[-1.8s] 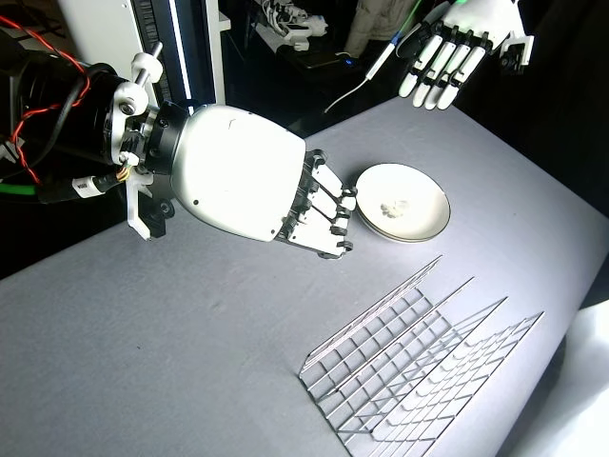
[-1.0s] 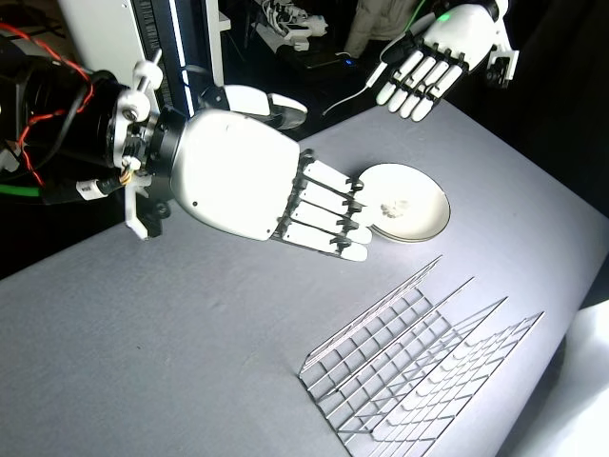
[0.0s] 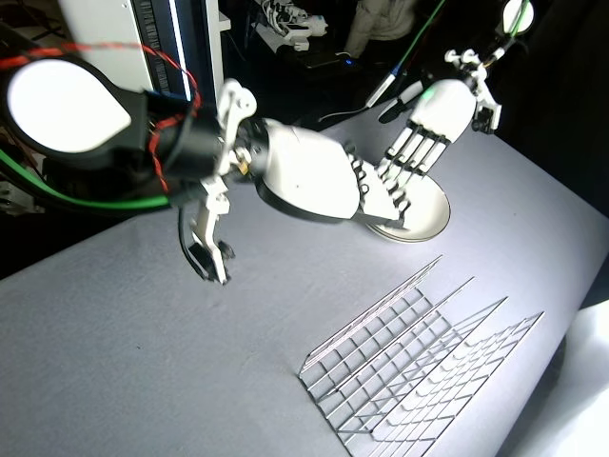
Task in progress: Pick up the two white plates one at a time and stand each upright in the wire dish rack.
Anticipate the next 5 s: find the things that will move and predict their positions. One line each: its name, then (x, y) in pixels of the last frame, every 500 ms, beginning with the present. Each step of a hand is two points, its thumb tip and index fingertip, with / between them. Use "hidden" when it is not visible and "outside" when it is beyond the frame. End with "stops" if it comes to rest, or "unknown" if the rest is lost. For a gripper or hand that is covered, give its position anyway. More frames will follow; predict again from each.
left robot hand: (309, 167)/(388, 185) (316, 181)/(390, 183) (319, 186)/(392, 185) (319, 186)/(391, 177) (318, 190)/(391, 173) (315, 211)/(396, 181) (317, 233)/(402, 188) (319, 232)/(398, 178) (304, 240)/(387, 189) (310, 244)/(389, 192) (312, 242)/(391, 192)
right robot hand: (381, 120)/(376, 179) (393, 129)/(393, 188) (400, 131)/(399, 191) (393, 135)/(395, 192) (385, 138)/(390, 192) (372, 138)/(380, 189) (363, 138)/(371, 188) (379, 133)/(383, 186) (395, 136)/(399, 192) (395, 136)/(400, 194) (383, 143)/(393, 198)

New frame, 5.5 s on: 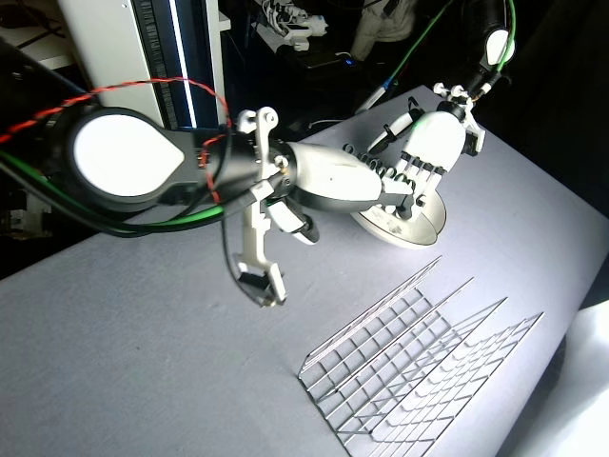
white plate: (393, 208) (393, 208) (393, 208) (393, 208) (392, 208) (391, 207) (390, 206) (390, 206) (390, 206) (390, 205) (399, 193)
left robot hand: (314, 240)/(392, 192) (323, 234)/(392, 194) (332, 236)/(394, 199) (343, 242)/(400, 205) (353, 238)/(400, 205) (360, 230)/(395, 202) (367, 222)/(390, 198) (367, 220)/(389, 197) (367, 220)/(389, 197) (368, 219)/(391, 196) (376, 201)/(410, 180)
right robot hand: (370, 150)/(385, 203) (369, 150)/(384, 203) (369, 150)/(383, 203) (369, 150)/(383, 203) (369, 150)/(384, 202) (370, 149)/(385, 201) (370, 149)/(386, 200) (378, 146)/(392, 192) (396, 144)/(410, 197) (424, 142)/(448, 196) (435, 138)/(458, 193)

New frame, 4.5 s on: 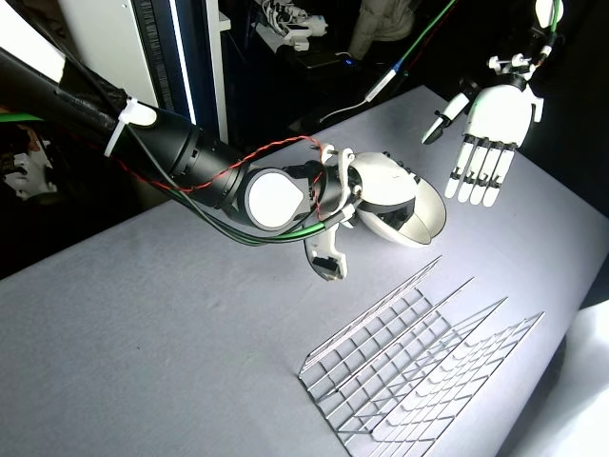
white plate: (390, 205) (399, 193) (406, 189) (424, 186) (446, 188) (451, 224) (456, 259) (442, 308) (424, 352) (414, 366) (396, 370)
wire dish rack: (418, 365) (418, 365) (418, 365) (418, 365) (418, 365) (418, 365) (418, 365) (418, 365) (418, 365) (416, 363) (403, 355)
left robot hand: (368, 219)/(391, 196) (376, 201)/(410, 180) (387, 190)/(423, 172) (408, 181)/(443, 167) (429, 178)/(468, 169) (435, 210)/(479, 204) (440, 242)/(490, 240) (428, 289)/(478, 294) (411, 331)/(456, 342) (400, 343)/(442, 356) (383, 347)/(424, 361)
right robot hand: (424, 142)/(448, 196) (435, 138)/(458, 193) (444, 132)/(468, 191) (447, 130)/(471, 192) (447, 131)/(471, 192) (443, 134)/(468, 193) (440, 138)/(465, 194) (430, 138)/(450, 193) (415, 137)/(429, 193) (404, 139)/(415, 193) (405, 143)/(416, 198)

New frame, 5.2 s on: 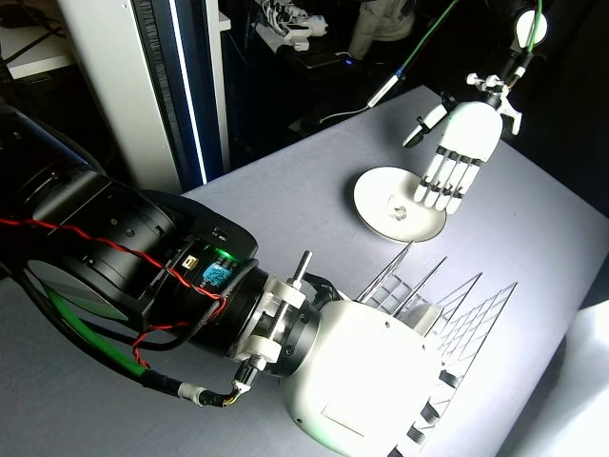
white plate: (388, 371) (390, 372) (400, 368) (420, 379) stops
white plate: (400, 205) (400, 205) (400, 205) (400, 205) (402, 205) (407, 204) (412, 204) (418, 203) stops
wire dish rack: (397, 352) (399, 353) (411, 351) (425, 362) stops
left robot hand: (376, 348)/(416, 364) (368, 333)/(427, 373) (380, 307)/(461, 381) (402, 267)/(517, 346) (403, 239)/(531, 264) (391, 231)/(501, 192) (369, 224)/(458, 185) (347, 217)/(414, 178) (360, 224)/(419, 186) (372, 231)/(425, 195) (382, 231)/(427, 199)
right robot hand: (405, 146)/(418, 200) (405, 147)/(418, 201) (405, 147)/(418, 201) (405, 147)/(417, 201) (404, 146)/(418, 200) (402, 145)/(420, 198) stops

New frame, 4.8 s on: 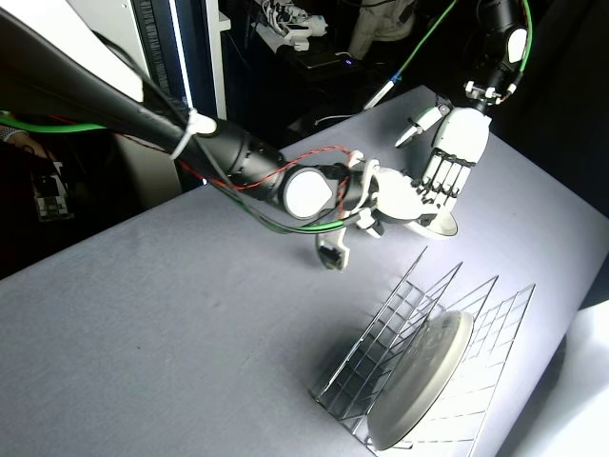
white plate: (418, 203) (417, 201) (416, 200) (414, 201) (410, 200) (413, 189) (420, 175) (435, 178) (453, 195) (444, 236) (423, 275)
left robot hand: (380, 235)/(428, 200) (386, 225)/(425, 196) (393, 215)/(422, 193) (394, 211)/(419, 193) (391, 206)/(419, 189) (394, 192)/(425, 175) (403, 173)/(438, 156) (420, 170)/(456, 158) (439, 179)/(478, 175) (432, 217)/(470, 219) (411, 252)/(447, 260)
right robot hand: (397, 145)/(417, 200) (398, 144)/(420, 199) (398, 143)/(423, 198) (415, 143)/(439, 199) (431, 139)/(456, 197) (441, 134)/(466, 195) (444, 133)/(471, 196) (444, 134)/(471, 195) (444, 136)/(471, 195) (443, 139)/(472, 196) (442, 141)/(473, 196)

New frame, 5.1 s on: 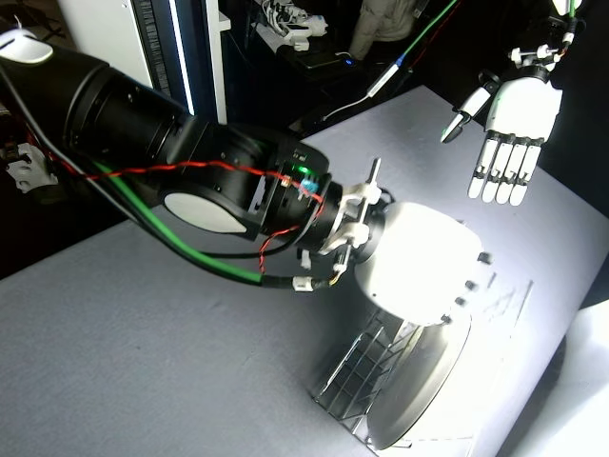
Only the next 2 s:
left robot hand: (406, 259)/(442, 268) (398, 261)/(435, 272) (392, 243)/(461, 272) (403, 195)/(514, 205) (383, 167)/(488, 129)
right robot hand: (442, 141)/(473, 196) (442, 141)/(473, 196) (443, 142)/(475, 196) (440, 139)/(469, 194) (427, 119)/(443, 177)

